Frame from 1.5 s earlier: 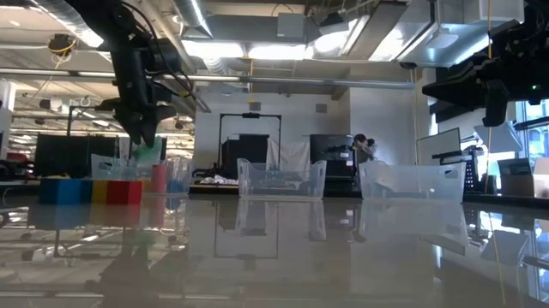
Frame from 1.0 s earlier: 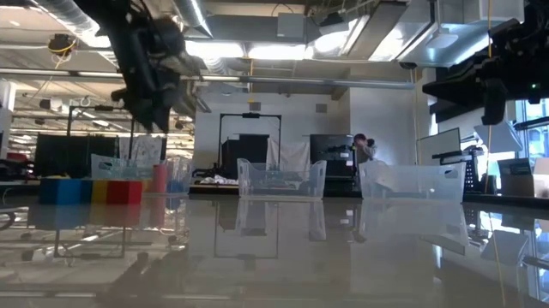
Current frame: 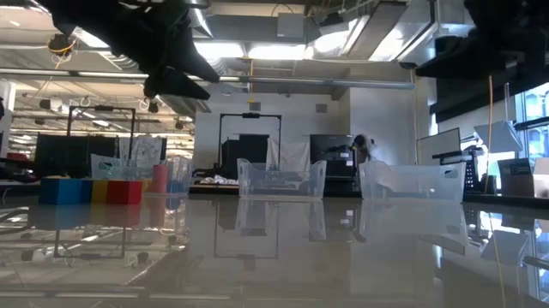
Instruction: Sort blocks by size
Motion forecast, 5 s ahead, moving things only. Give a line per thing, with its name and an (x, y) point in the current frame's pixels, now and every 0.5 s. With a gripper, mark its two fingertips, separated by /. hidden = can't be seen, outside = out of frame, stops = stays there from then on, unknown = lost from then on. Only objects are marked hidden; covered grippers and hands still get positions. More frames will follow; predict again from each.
plain wooden block: hidden hidden hidden hidden hidden hidden hidden hidden hidden (293, 108) (234, 113)
robot's left gripper: (209, 97)/(218, 82) (208, 96)/(217, 81) (210, 93)/(218, 79) (211, 92)/(216, 80) (207, 98)/(211, 87) (207, 98)/(211, 87) (207, 98)/(211, 87) (202, 104)/(208, 91) (194, 51)/(197, 32) (180, 24)/(182, 4) (179, 23)/(181, 3)
robot's right gripper: (417, 73)/(417, 73) (487, 42)/(486, 42) outside outside outside outside outside outside/(546, 195) (396, 142)/(383, 133) (282, 113)/(280, 106) (222, 117)/(225, 111)

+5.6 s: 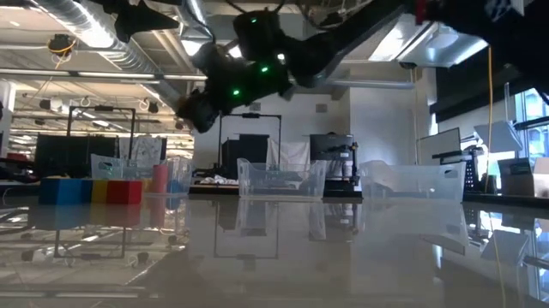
robot's left gripper: (179, 23)/(182, 3) (179, 24)/(182, 4) (179, 24)/(182, 4) (179, 24)/(182, 5) (179, 25)/(182, 5) (178, 28)/(180, 10) (178, 28)/(181, 10) (184, 37)/(184, 20) (158, 30)/(155, 6) (95, 34)/(93, 2) (17, 59)/(12, 28)
robot's right gripper: (177, 116)/(184, 111) (165, 120)/(172, 115) (167, 131)/(177, 127) (169, 139)/(179, 134) (167, 146)/(180, 139) (174, 118)/(185, 111) (205, 78)/(210, 71) (254, 60)/(250, 55) (281, 32)/(271, 28) (316, 54)/(305, 47) (315, 86)/(305, 76)

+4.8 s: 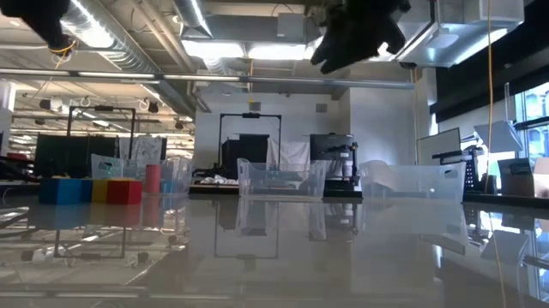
red cylinder: hidden hidden hidden hidden hidden hidden hidden (88, 64) (115, 81) (135, 102) (147, 132)
robot's left gripper: (60, 49)/(60, 18) outside outside outside outside outside outside (104, 75)/(109, 66) (139, 86)/(148, 84) (144, 101)/(154, 103) (152, 126)/(162, 128)
robot's right gripper: (322, 76)/(312, 67) (307, 80)/(299, 71) stops

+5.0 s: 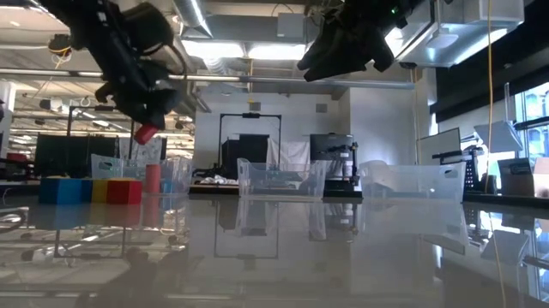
red cylinder: (147, 132) (143, 135) (140, 152) (137, 169) (134, 186) stops
robot's left gripper: (152, 126)/(162, 128) (145, 128)/(156, 131) (156, 130)/(169, 134) (176, 115)/(185, 116) (165, 116)/(169, 113) (174, 106)/(176, 99) (165, 63)/(165, 49) (72, 77)/(75, 50) outside outside outside
robot's right gripper: (305, 80)/(299, 70) (305, 80)/(299, 69) (305, 80)/(299, 70) (305, 80)/(299, 70) (305, 80)/(299, 70) (303, 84)/(297, 73) (296, 111)/(289, 96) stops

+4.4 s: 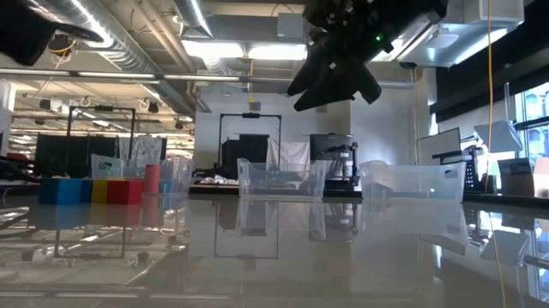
robot's left gripper: outside outside outside outside outside outside outside (11, 139)/outside (133, 74)/(115, 63) (7, 30)/outside outside

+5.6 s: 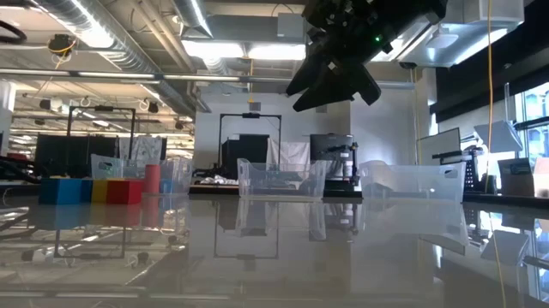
blue cylinder: hidden hidden hidden hidden hidden hidden (20, 91) (113, 91) (134, 102) (142, 110) (149, 124)
robot's left gripper: outside outside outside outside outside outside (48, 97)/(56, 87) (129, 88)/(138, 85) (142, 95)/(152, 97) (149, 101)/(158, 105) (153, 116)/(162, 120)

